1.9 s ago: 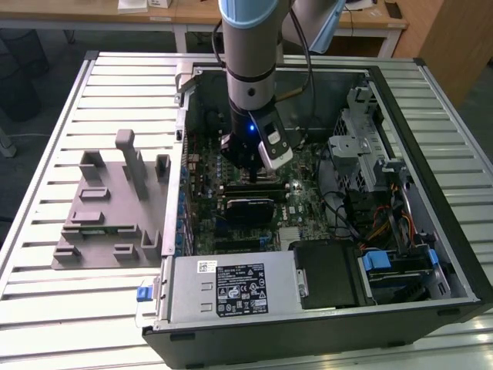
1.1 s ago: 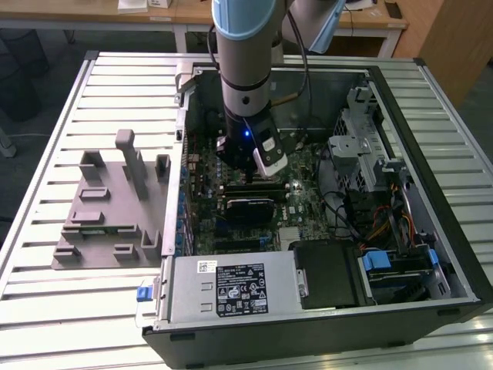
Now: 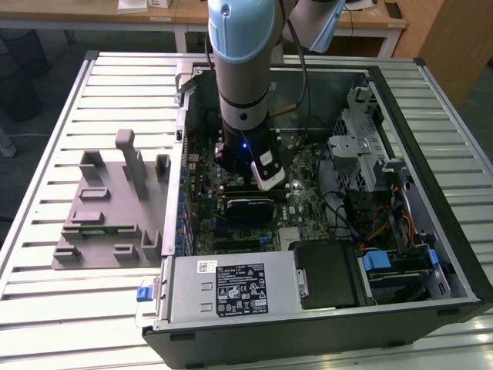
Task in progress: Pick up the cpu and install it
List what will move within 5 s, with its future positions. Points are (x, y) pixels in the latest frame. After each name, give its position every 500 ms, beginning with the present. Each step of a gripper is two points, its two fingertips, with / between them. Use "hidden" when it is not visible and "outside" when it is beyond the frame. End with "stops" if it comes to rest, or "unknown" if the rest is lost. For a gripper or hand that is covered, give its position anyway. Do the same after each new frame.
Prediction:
gripper: (239, 205)/(239, 205) (239, 204)/(238, 205) (238, 205)/(238, 205) (238, 206)/(238, 206) (237, 204)/(237, 204) (235, 205)/(235, 205) (233, 204)/(233, 204) (233, 204)/(233, 204) (231, 204)/(231, 204) (227, 204)/(226, 204) (226, 203)/(226, 203)

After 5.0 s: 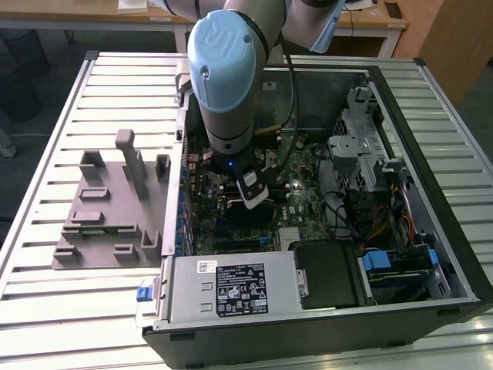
gripper: (226, 203)/(226, 203) (226, 203)/(226, 203) (226, 202)/(226, 202) (226, 199)/(226, 199) (226, 196)/(226, 196) (227, 199)/(227, 199) (231, 200)/(231, 200) (233, 198)/(233, 198) (236, 193)/(236, 193) (240, 191)/(240, 191) (244, 191)/(244, 191)

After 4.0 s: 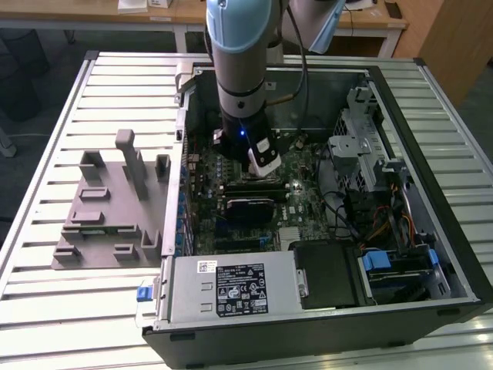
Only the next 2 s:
gripper: (236, 193)/(236, 193) (240, 191)/(240, 191) (244, 191)/(244, 191) (248, 190)/(248, 190) (252, 188)/(252, 188)

